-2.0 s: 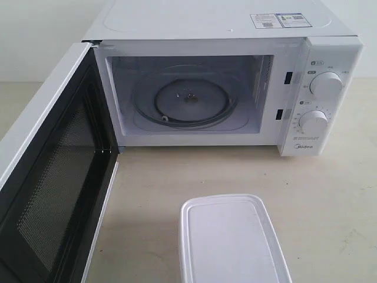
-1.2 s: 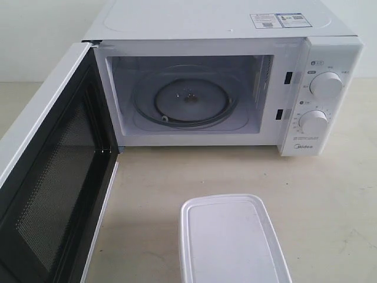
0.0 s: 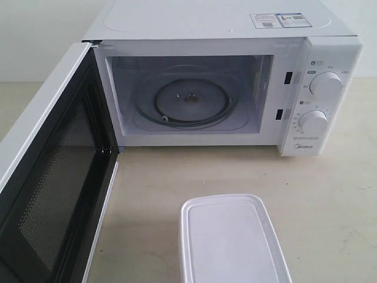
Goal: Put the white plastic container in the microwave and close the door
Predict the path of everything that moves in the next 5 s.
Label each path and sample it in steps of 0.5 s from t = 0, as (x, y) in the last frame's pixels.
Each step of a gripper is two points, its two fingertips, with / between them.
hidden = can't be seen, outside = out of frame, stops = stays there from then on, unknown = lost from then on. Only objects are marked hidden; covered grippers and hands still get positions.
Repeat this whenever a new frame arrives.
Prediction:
right gripper: outside outside outside outside outside (302, 164)/(305, 171) (297, 158)/(299, 166) (290, 219)/(294, 230) (288, 238)/(300, 254) (283, 246)/(298, 264) (275, 248)/(292, 265)

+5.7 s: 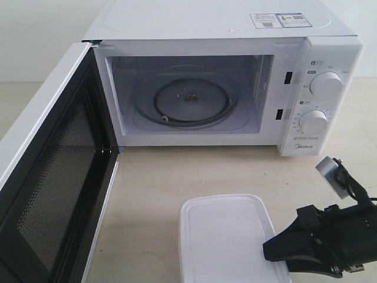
white plastic container: (232, 245) (228, 245) (225, 242) (219, 221) (212, 197) (209, 183) (203, 173) (209, 159) (209, 153) (197, 152) (190, 150)
right gripper: (265, 251)/(283, 265) (267, 249)/(276, 257) (266, 244)/(272, 251) (262, 216)/(266, 223) (256, 190)/(261, 198) (253, 179)/(258, 187) (249, 170)/(254, 178) (255, 158)/(260, 166) (252, 154)/(257, 162) (237, 159)/(242, 167) (222, 159)/(227, 167)

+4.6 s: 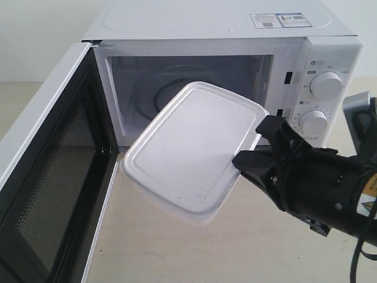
white plastic container: (195, 152) (189, 149) (183, 121) (184, 113) (175, 100) (179, 93) (182, 87) (183, 86) (185, 89) (186, 90) (188, 90)
right gripper: (234, 160)/(239, 168) (219, 159)/(224, 166) (207, 130)/(211, 138) (206, 121)/(210, 129) (193, 107)/(197, 114) (196, 96)/(200, 103) (199, 87)/(203, 93) (201, 85)/(204, 91) (201, 87)/(204, 95) (191, 83)/(199, 99) (181, 84)/(194, 108)

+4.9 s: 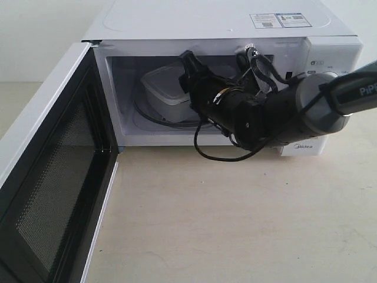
right gripper: (180, 79)/(193, 104) (175, 103)/(190, 122) (151, 119)/(170, 125) (152, 140)/(167, 118) (158, 139)/(177, 116) (153, 130)/(174, 109) (149, 117)/(171, 98) (164, 135)/(184, 116) (178, 153)/(198, 133) (206, 165)/(220, 145) (254, 178)/(254, 156)

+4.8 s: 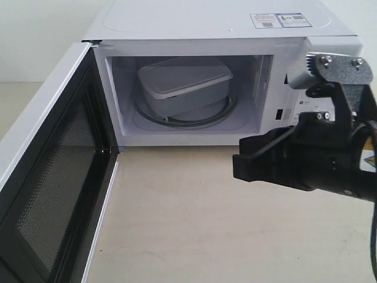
right gripper: (234, 167)/(241, 146) (283, 195)/(274, 170) (295, 200)/(282, 174) (318, 189)/(299, 160) (342, 178)/(325, 149) (367, 169)/(362, 142) outside outside (376, 164)/(376, 137) (376, 165)/(376, 138) outside

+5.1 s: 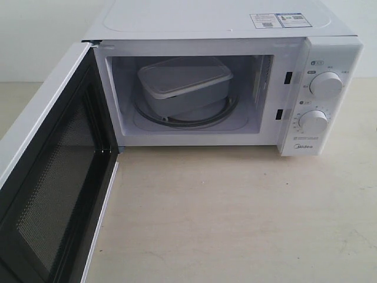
microwave door: (54, 177) (54, 177) (54, 177) (54, 177) (58, 179) (79, 183) (138, 180) (182, 159) (191, 146) stops
right gripper: outside outside outside outside (371, 155)/(348, 127) (370, 146)/(347, 118) (369, 135)/(346, 107) (364, 120)/(347, 96) (344, 90)/(346, 83) (266, 144)/(266, 137) (287, 144)/(286, 137)
left gripper: outside outside outside outside outside (29, 173)/(24, 185) (111, 159)/(106, 170) (143, 118)/(139, 129) (127, 97)/(123, 108) (31, 79)/(29, 93) (27, 78)/(25, 92)

